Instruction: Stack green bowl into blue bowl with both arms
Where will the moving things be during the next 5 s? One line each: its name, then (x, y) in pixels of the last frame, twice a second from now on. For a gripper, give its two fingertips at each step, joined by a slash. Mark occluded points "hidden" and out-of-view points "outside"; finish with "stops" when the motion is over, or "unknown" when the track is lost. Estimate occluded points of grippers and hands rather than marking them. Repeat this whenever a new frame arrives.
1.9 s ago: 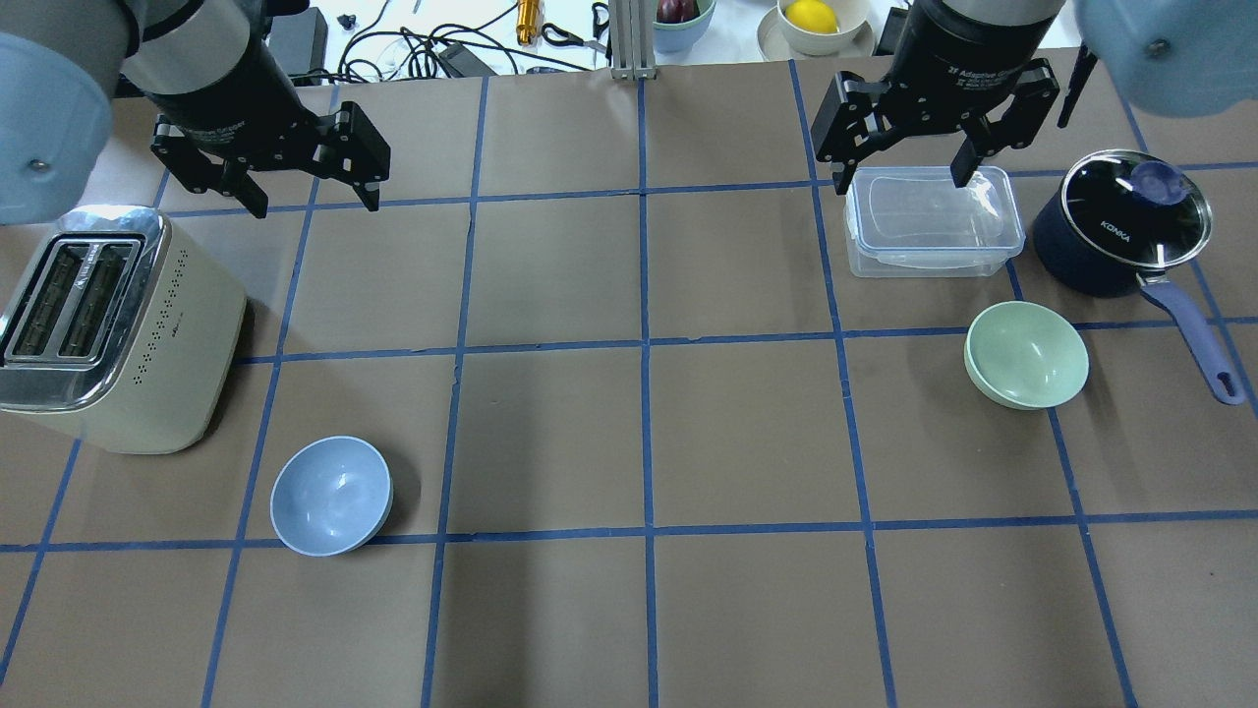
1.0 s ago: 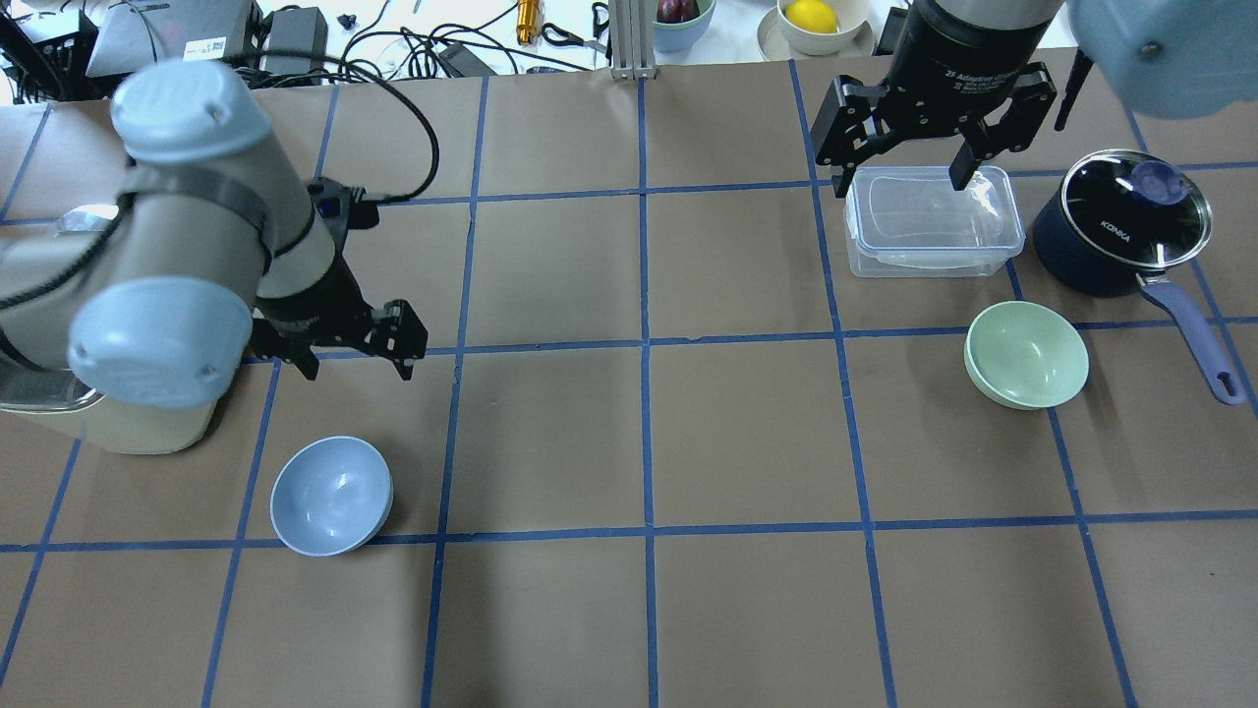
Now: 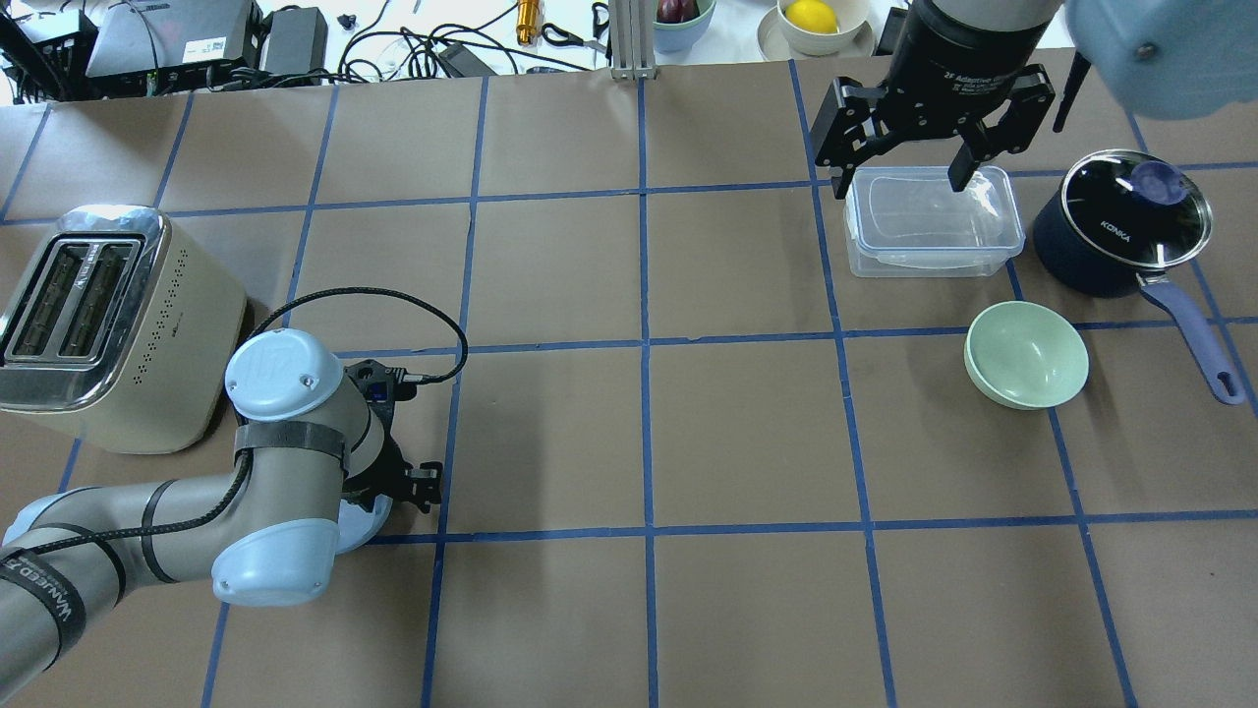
blue bowl: (334, 498) (398, 434) (463, 370) (526, 311) (568, 308) (611, 305) (635, 303) stops
robot's left gripper: (368, 500)/(431, 500) (398, 480)/(405, 480) (466, 387)/(471, 386) (581, 292)/(586, 291) (653, 291)/(657, 290) (648, 274)/(671, 267) (477, 223)/(553, 215) (310, 215)/(407, 211) (250, 214)/(358, 214) (242, 208)/(350, 207) (237, 203)/(348, 201)
robot's right gripper: (841, 190)/(949, 184) (842, 190)/(949, 184) (842, 191)/(949, 184) (842, 191)/(949, 185) (841, 192)/(949, 185) (842, 192)/(949, 186) (885, 201)/(988, 188) (979, 280)/(1068, 272) (1039, 354)/(1116, 343) (1038, 369)/(1104, 359) (1061, 364)/(1074, 362)

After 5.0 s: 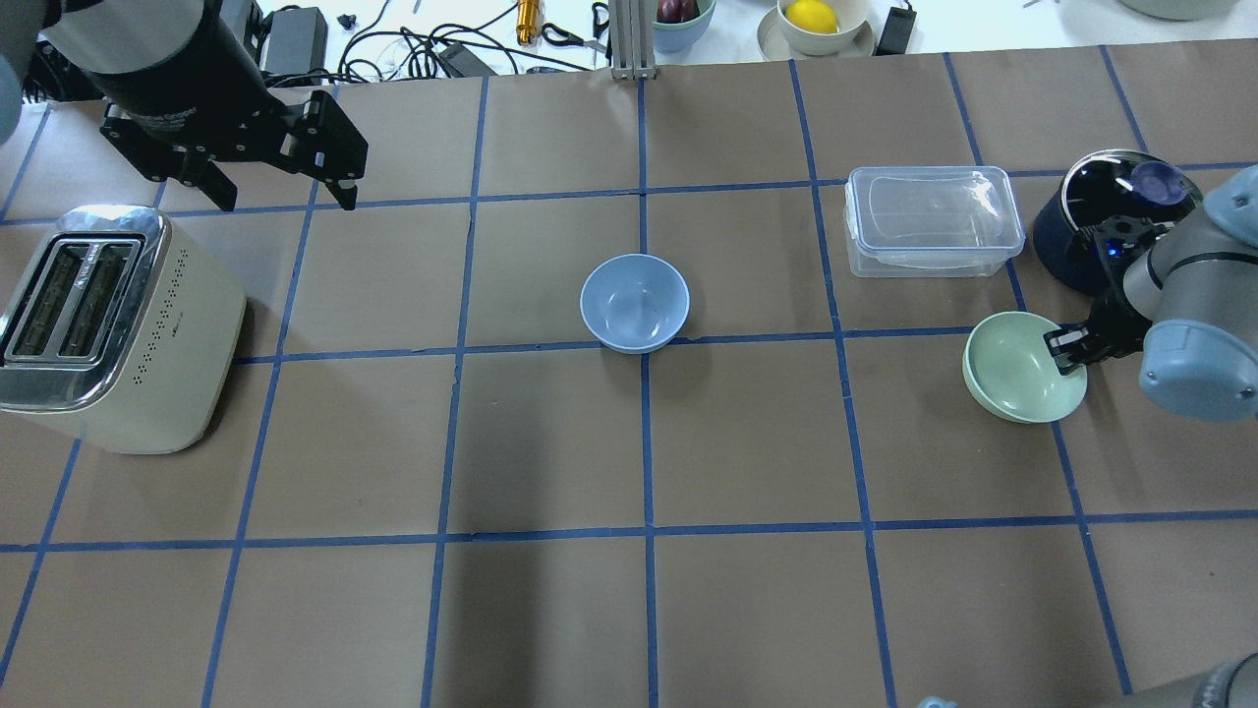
green bowl: (1024, 368) (979, 351) (832, 311) (684, 271) (630, 268) (623, 275) (631, 293) stops
robot's right gripper: (1060, 365)/(1074, 362) (1029, 345)/(1034, 344) (900, 316)/(904, 317) (740, 291)/(744, 292) (669, 284)/(672, 285) (678, 289)/(682, 290) (669, 280)/(705, 289) (700, 226)/(780, 244) (800, 198)/(899, 204) (857, 193)/(961, 193) (869, 212)/(978, 211)

